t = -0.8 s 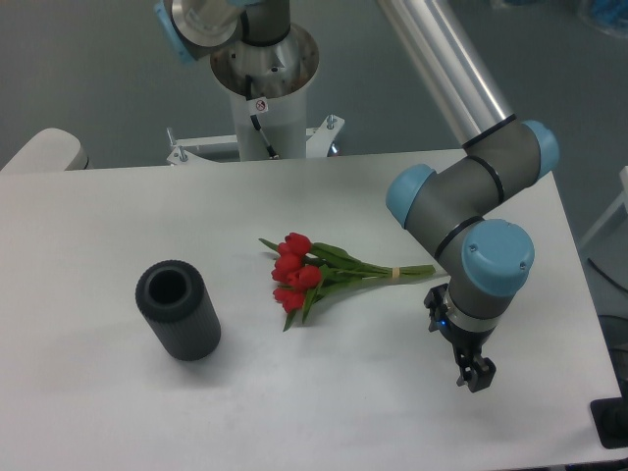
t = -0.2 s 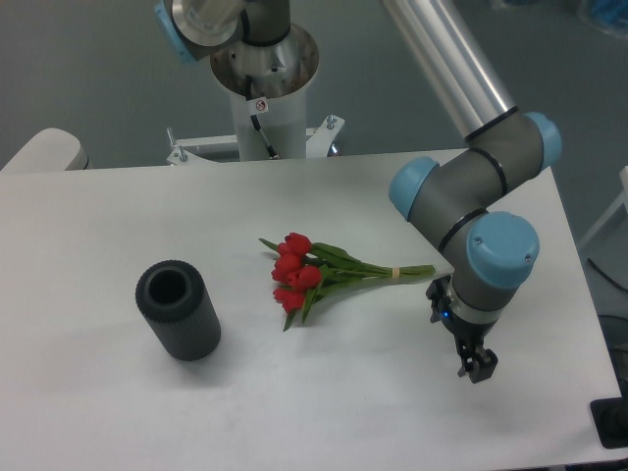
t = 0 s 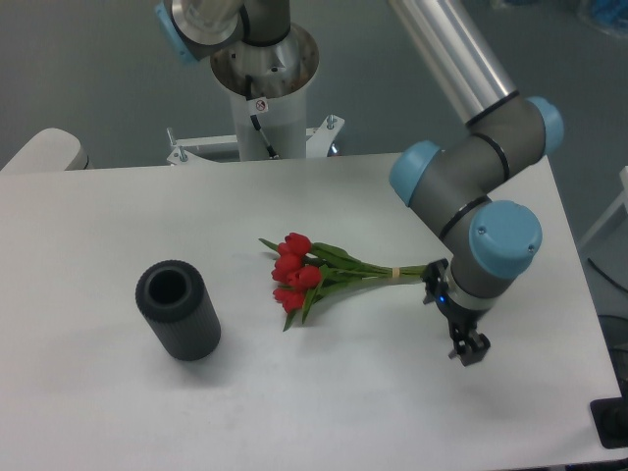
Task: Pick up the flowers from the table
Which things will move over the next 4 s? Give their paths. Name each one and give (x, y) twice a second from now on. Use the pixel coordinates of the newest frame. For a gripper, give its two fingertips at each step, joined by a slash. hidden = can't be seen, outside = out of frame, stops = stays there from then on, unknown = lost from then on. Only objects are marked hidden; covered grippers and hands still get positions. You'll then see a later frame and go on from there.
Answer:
red tulip bouquet: (341, 276) (341, 276) (341, 276) (341, 276) (346, 278) (367, 288) (394, 315) (423, 346) (439, 364)
gripper: (456, 355)/(431, 306) (415, 317)/(397, 268) (383, 294)/(371, 247) (353, 293)/(342, 247) (350, 282)/(349, 280) (375, 291)/(375, 291) (400, 317)/(400, 317) (427, 348)/(427, 348) (451, 367)/(451, 367)

